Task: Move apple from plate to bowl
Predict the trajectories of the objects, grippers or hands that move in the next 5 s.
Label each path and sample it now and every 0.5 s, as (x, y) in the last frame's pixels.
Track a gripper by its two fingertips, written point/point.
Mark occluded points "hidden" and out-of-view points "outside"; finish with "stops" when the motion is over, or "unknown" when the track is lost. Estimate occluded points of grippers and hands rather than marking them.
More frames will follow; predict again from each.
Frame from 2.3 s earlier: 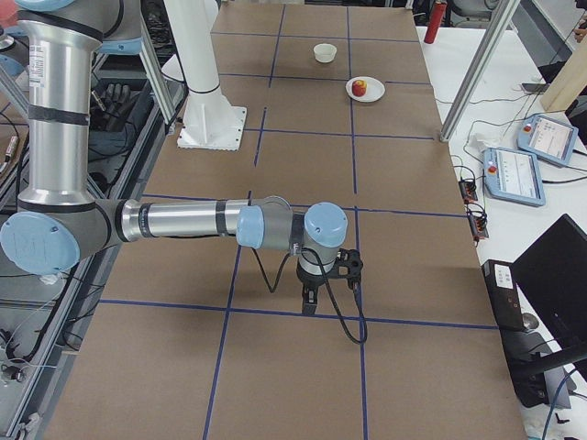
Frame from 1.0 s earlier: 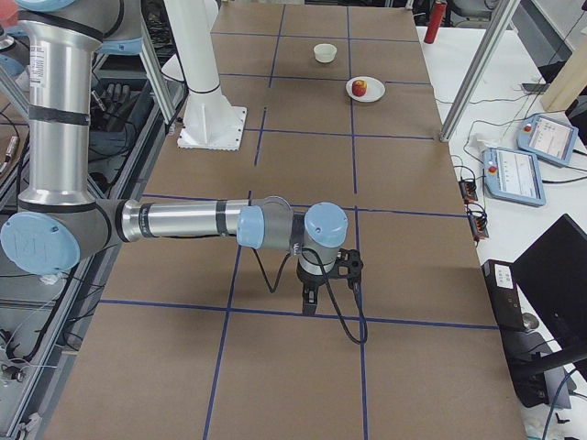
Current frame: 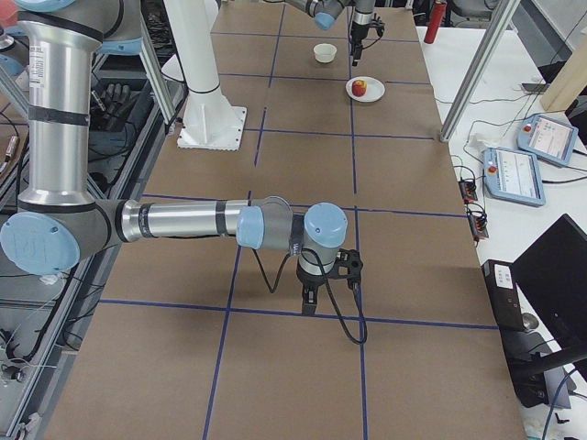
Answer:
red and yellow apple: (359, 88) (359, 88) (359, 88) (359, 88) (359, 88) (358, 86) (349, 66) (341, 45) (331, 41) (324, 45) (324, 47)
right gripper: (355, 66)/(353, 57) (361, 78)/(359, 68) (367, 88)/(364, 79) (363, 92)/(360, 83) (362, 92)/(359, 84) (359, 90)/(358, 83) (350, 70)/(349, 63) (340, 50)/(340, 43) (329, 46)/(329, 40) (322, 50)/(322, 44) (320, 52)/(321, 45)

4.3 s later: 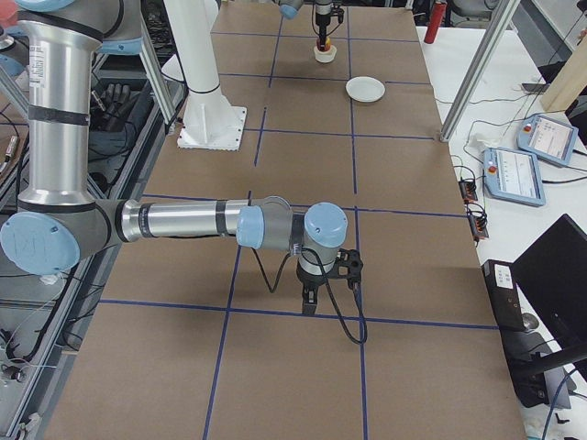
right gripper: (322, 49)/(322, 43) (321, 51)/(321, 45) (320, 53)/(320, 46) (326, 52)/(327, 44) (338, 47)/(338, 40) (345, 44)/(346, 38) outside outside outside outside outside

